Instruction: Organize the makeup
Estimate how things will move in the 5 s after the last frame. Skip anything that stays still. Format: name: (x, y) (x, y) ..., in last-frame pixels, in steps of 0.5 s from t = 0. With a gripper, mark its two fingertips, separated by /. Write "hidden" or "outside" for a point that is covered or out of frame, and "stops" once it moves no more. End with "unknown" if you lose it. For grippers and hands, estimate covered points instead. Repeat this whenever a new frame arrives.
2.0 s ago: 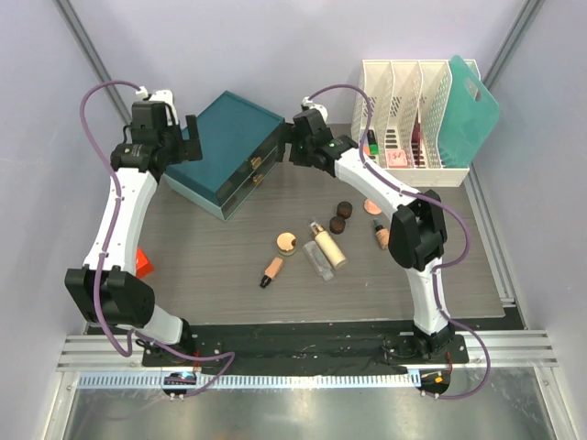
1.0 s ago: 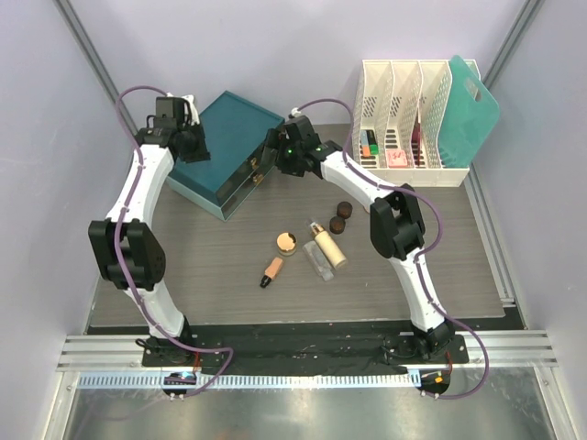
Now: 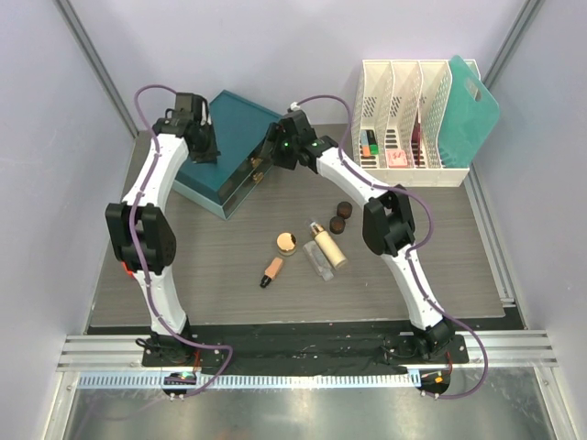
deep clear drawer with gold handle: (227, 155) (229, 156) (240, 159) (249, 163) (254, 165) (257, 166) (261, 168) stops
robot's right gripper: (257, 157)/(274, 164) (261, 158)/(274, 162) (273, 163)/(287, 166) (282, 168)/(298, 170) (287, 168)/(305, 170) (290, 169)/(309, 171) (293, 171)/(316, 172) (297, 164)/(320, 164) (296, 179)/(319, 179) (304, 213)/(327, 211) (306, 229)/(325, 225)

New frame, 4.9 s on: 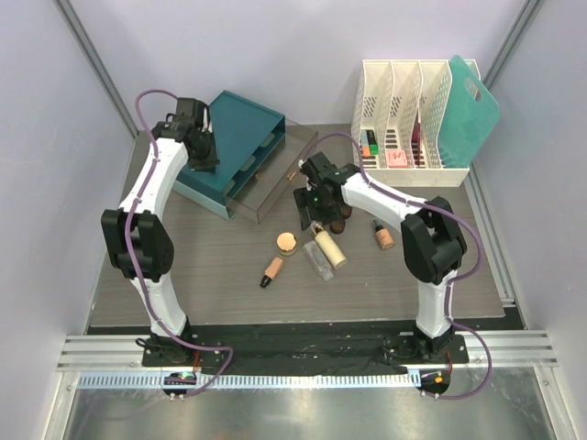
cream pump bottle: (328, 246) (326, 245) (335, 238) (300, 166) (270, 164) (261, 162) (259, 162) (267, 168) (277, 173) (282, 175) (282, 175)
clear plastic bottle: (318, 260) (308, 263) (308, 264) (316, 263) (320, 263) (319, 263) (319, 263) (319, 263) (320, 263) (323, 263) (309, 223)
robot's right gripper: (304, 228)/(323, 224) (315, 234)/(326, 231) (324, 221)/(336, 217) (297, 144)/(309, 144) (270, 146)/(279, 150) (260, 136)/(277, 149) (269, 130)/(288, 142) (299, 177)/(325, 179) (312, 249)/(338, 245) (318, 258)/(325, 257) (308, 227)/(320, 224)

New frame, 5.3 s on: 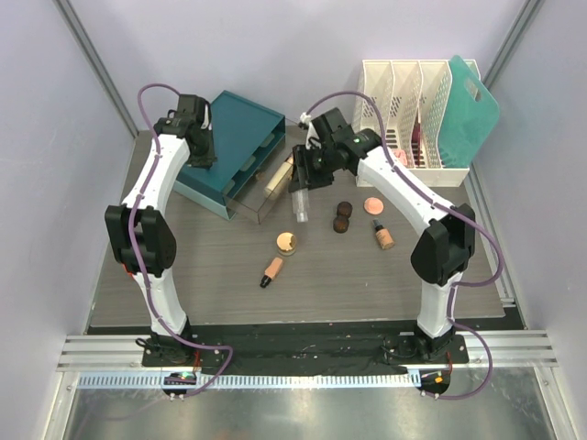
clear plastic bottle: (300, 199) (270, 176) (250, 181) (237, 184) (246, 185) (256, 185) stops
tan foundation bottle with dark cap: (382, 235) (382, 235) (382, 235) (382, 235) (382, 235) (382, 233) (372, 207) (331, 164) (286, 151) (274, 158) (272, 162)
robot's right gripper: (293, 190)/(304, 189) (260, 162)/(270, 164) (251, 162)/(268, 167) (293, 166)/(317, 166) (370, 229)/(398, 231) (373, 244)/(395, 243) (374, 236)/(385, 236) (326, 157)/(337, 158) (273, 155)/(282, 156) (262, 156)/(280, 159) (280, 173)/(301, 173)

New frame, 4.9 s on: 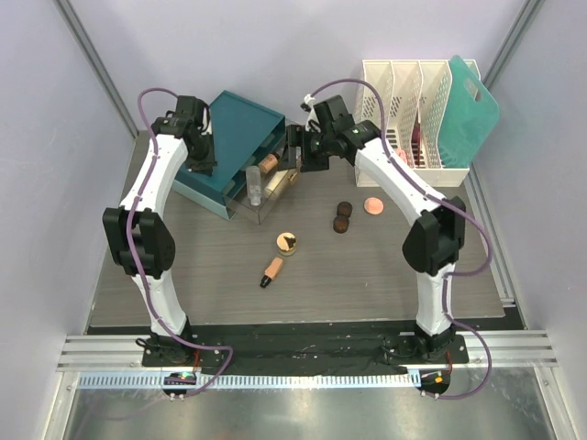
tan foundation bottle with dark cap: (271, 161) (275, 164) (276, 164) (276, 164) (276, 164) (276, 164) (276, 164) hidden hidden hidden (273, 148)
peach makeup tube with black cap: (271, 271) (271, 271) (271, 271) (271, 271) (270, 271) (263, 261) (251, 223) (242, 163) (253, 163) (261, 173) (265, 179)
robot's right gripper: (279, 170)/(299, 171) (280, 254)/(298, 237) (270, 261)/(276, 234) (270, 276)/(265, 249) (275, 284)/(268, 259) (267, 271)/(266, 261) (245, 244)/(243, 233) (237, 169)/(241, 159) (244, 162)/(251, 153) (247, 167)/(266, 144) (292, 127)/(307, 127)

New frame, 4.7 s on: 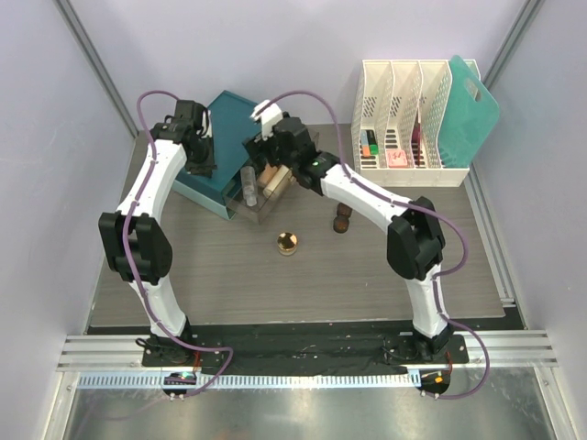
deep clear drawer with gold handle: (264, 169) (264, 169) (264, 169) (261, 165) (254, 163) (249, 160) (248, 160) (242, 159) (230, 154) (225, 152) (225, 152)
cream pump bottle: (282, 175) (282, 175) (282, 175) (277, 172) (271, 169) (265, 167) (264, 167) (260, 166) (249, 163) stops
clear plastic bottle: (249, 186) (249, 186) (249, 186) (246, 183) (241, 181) (236, 180) (236, 180) (232, 178) hidden hidden hidden
tan foundation bottle with dark cap: hidden (273, 148) (278, 156) (273, 151) (268, 149) (263, 147) (263, 147) (259, 145) hidden hidden hidden
peach makeup tube with black cap: (265, 179) (265, 179) (265, 179) (262, 175) (256, 173) (250, 170) (250, 170) (245, 169) hidden hidden hidden
robot's right gripper: (254, 153)/(278, 136) (315, 133)/(315, 133) (303, 168)/(303, 168) (287, 179)/(287, 179) (277, 179)/(277, 179) (282, 179)/(282, 179) (284, 172)/(284, 172) (276, 169)/(276, 169) (259, 162)/(259, 162) (259, 173)/(261, 175) (255, 166)/(265, 175)

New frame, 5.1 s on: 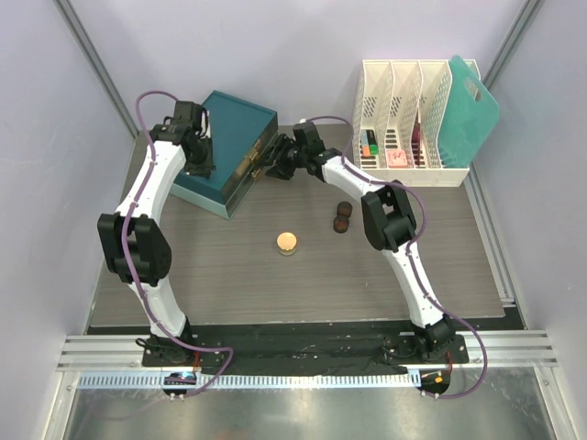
shallow clear drawer with gold handle: (227, 168) (227, 168) (227, 168) (227, 168) (227, 168) (227, 168) (227, 168) (227, 168) (246, 175) (263, 182) (265, 183)
robot's right gripper: (256, 166)/(265, 174) (258, 175)/(267, 183) (258, 177)/(267, 184) (257, 178)/(266, 186) (252, 170)/(261, 178) (254, 168)/(263, 175) (255, 174)/(264, 181) (256, 175)/(266, 180) (275, 182)/(286, 185) (294, 191)/(309, 193) (309, 184)/(330, 182)

